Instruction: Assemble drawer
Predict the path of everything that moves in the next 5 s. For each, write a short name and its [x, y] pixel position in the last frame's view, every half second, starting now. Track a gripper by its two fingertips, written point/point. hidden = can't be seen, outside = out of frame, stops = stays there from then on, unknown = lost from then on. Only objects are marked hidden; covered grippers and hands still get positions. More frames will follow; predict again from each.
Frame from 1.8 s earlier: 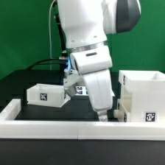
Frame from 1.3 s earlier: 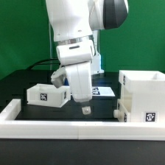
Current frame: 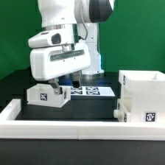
small white drawer with knob: [48, 95] [48, 95] [48, 95] [48, 95] [48, 95] [48, 95] [48, 95] [50, 96] [59, 94] [70, 92] [76, 91]
gripper: [63, 96]/[76, 90] [52, 88]/[73, 84] [52, 88]/[75, 85] [53, 88]/[76, 86] [56, 89]/[77, 88] [55, 94]/[75, 93] [56, 99]/[77, 99] [65, 99]/[70, 99] [70, 98]/[72, 98] [86, 93]/[87, 93] [95, 91]/[97, 90]

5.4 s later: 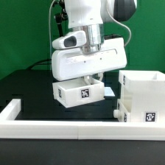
small white drawer with knob: [79, 92] [84, 92] [91, 93] [98, 94] [103, 96] [108, 97] [108, 98] [110, 98] [115, 98] [118, 98] [118, 98]
gripper: [93, 91]/[95, 90] [94, 90]/[95, 89] [92, 91]/[93, 90] [93, 91]/[93, 91] [96, 93]/[96, 93] [97, 94]/[97, 94] [97, 95]/[97, 95] [99, 95]/[99, 95] [103, 95]/[103, 95] [107, 95]/[107, 95] [108, 98]/[105, 93]

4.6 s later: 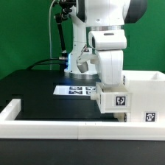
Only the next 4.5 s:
small white drawer with knob: [118, 98] [118, 98] [118, 98] [118, 98] [119, 98] [120, 98] [121, 97] [124, 98] [131, 98] [137, 98]
gripper: [107, 95]/[106, 95] [108, 98]/[105, 92] [109, 91]/[104, 85] [101, 80]/[98, 74] [94, 87]/[91, 80] [86, 95]/[84, 87] [100, 104]/[94, 95] [101, 105]/[96, 96] [108, 105]/[102, 97] [114, 107]/[110, 99]

